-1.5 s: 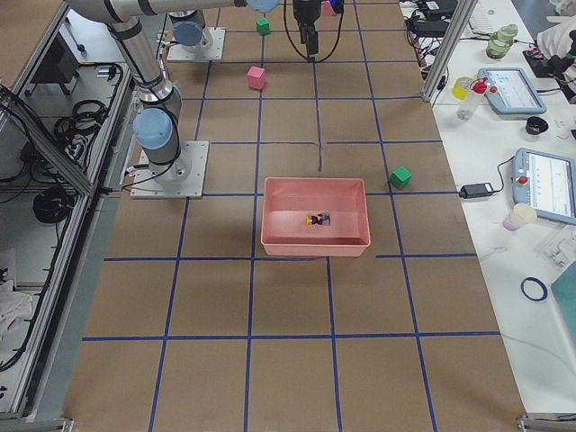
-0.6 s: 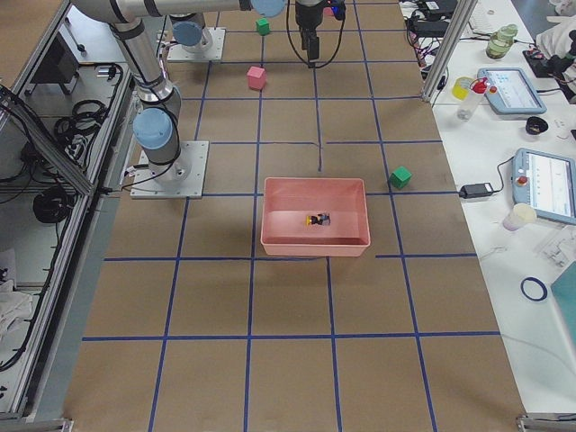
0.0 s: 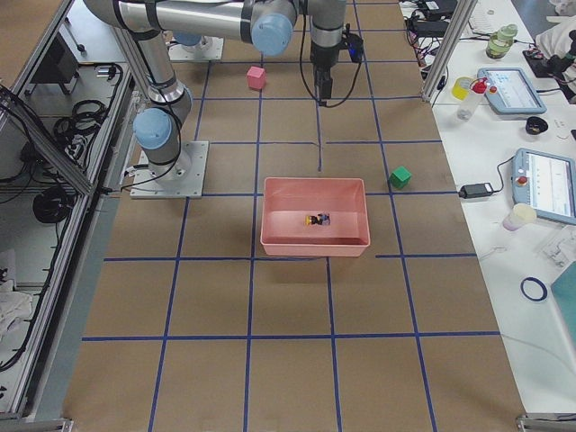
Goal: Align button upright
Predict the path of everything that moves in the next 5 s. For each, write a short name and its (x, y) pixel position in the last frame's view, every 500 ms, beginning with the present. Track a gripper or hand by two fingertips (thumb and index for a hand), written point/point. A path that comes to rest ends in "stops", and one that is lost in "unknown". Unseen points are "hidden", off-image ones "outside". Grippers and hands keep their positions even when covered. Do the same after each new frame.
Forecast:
yellow-capped push button: (318, 219) (318, 219) (318, 219) (318, 220) (318, 219) (324, 204) (329, 190) (325, 152) (319, 112) (314, 81) (308, 91)
robot's right gripper: (320, 90)/(323, 109) (330, 169)/(334, 192) (325, 199)/(328, 221) (322, 205)/(325, 227) (319, 206)/(322, 228) (321, 213)/(322, 224) (331, 193)/(332, 201) (340, 123)/(342, 129) (325, 76)/(327, 82) (318, 77)/(320, 82) (311, 86)/(313, 90)

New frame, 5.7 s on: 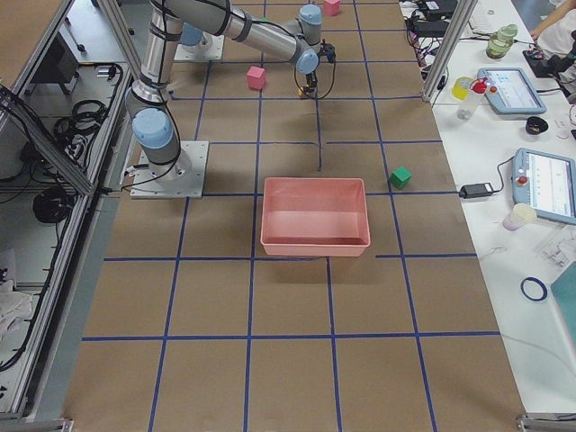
hand on the right: outside outside outside outside outside outside outside outside outside (116, 127)/(111, 135) (87, 168)/(82, 178)
robot's left gripper: outside outside outside outside/(309, 2) (312, 21)/(313, 32) (309, 48)/(311, 58) (306, 68)/(311, 78) (303, 82)/(308, 93) (302, 92)/(305, 99) (303, 96)/(305, 100) (309, 91)/(313, 93)
robot's right gripper: (310, 87)/(311, 92) (307, 90)/(309, 95) (308, 78)/(312, 91) (317, 70)/(321, 86) (314, 41)/(318, 58) (309, 37)/(315, 54) (316, 43)/(323, 59) (318, 48)/(324, 63) stops

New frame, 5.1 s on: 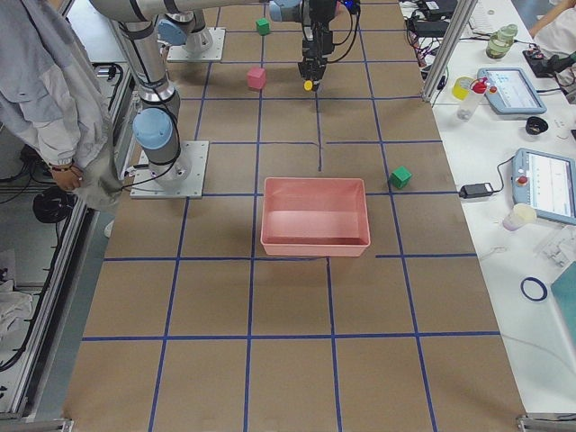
yellow-capped push button: (311, 85) (309, 80) (305, 78) (300, 82) (299, 85) stops
hand on the right: (81, 176)/(76, 186) (54, 219)/(47, 229) (31, 254)/(23, 264) (23, 269)/(16, 279) (32, 269)/(25, 278) (41, 269)/(34, 277) (38, 268)/(31, 276) (35, 266)/(28, 276) (35, 264)/(29, 274) (39, 263)/(32, 272) outside
robot's left gripper: (309, 90)/(314, 91) (309, 78)/(316, 77) (301, 81)/(308, 80) (296, 84)/(303, 83) (295, 87)/(302, 87) (295, 89)/(302, 88) (292, 86)/(310, 85) (310, 72)/(329, 69) (325, 44)/(342, 43) outside/(327, 7) outside

